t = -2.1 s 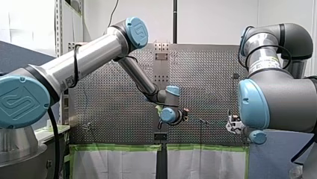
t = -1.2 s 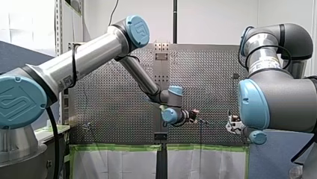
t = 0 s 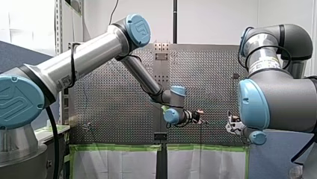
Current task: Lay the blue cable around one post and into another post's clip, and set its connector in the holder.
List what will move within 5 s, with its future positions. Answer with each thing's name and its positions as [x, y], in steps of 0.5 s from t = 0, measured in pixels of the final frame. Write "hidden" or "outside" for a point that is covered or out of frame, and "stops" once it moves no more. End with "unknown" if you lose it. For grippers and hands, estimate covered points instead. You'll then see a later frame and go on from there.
robot's left gripper: [200, 118] [195, 118] [185, 113] [184, 104] [172, 100] [160, 95] [148, 93] [136, 90] [127, 85] [117, 78] [109, 71]

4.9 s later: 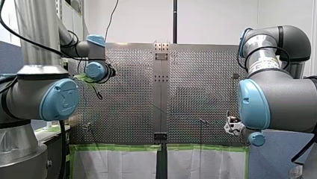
thin blue cable: [145, 99] [145, 99] [145, 99] [145, 99] [145, 99] [145, 99] [145, 99] [145, 99] [145, 99] [145, 95] [146, 91]
robot's left gripper: [112, 71] [94, 71] [96, 66] [99, 63] [96, 63] [95, 61] [93, 61] [94, 61] [91, 63] [90, 66] [91, 66]
robot's right gripper: [233, 121] [233, 121] [233, 121] [233, 121] [233, 121] [233, 121] [232, 121] [232, 121] [233, 122] [240, 120] [243, 109]

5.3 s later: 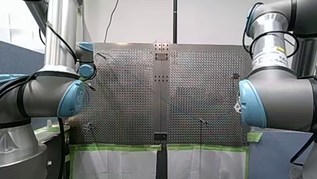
robot's right gripper: [245, 101] [248, 92] [248, 90] [245, 80] [244, 70] [241, 70] [244, 74] [242, 76] [241, 73] [240, 76] [237, 75]

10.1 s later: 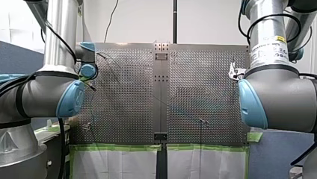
robot's left gripper: [93, 66] [96, 70] [99, 72] [97, 71] [98, 68] [101, 66] [108, 82] [113, 89] [116, 101] [121, 101] [137, 97]

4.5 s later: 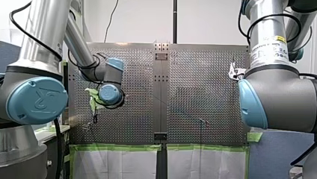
robot's left gripper: [121, 101] [137, 97] [147, 100] [152, 103] [165, 105] [150, 120] [149, 118] [151, 117] [142, 116] [135, 116] [135, 116]

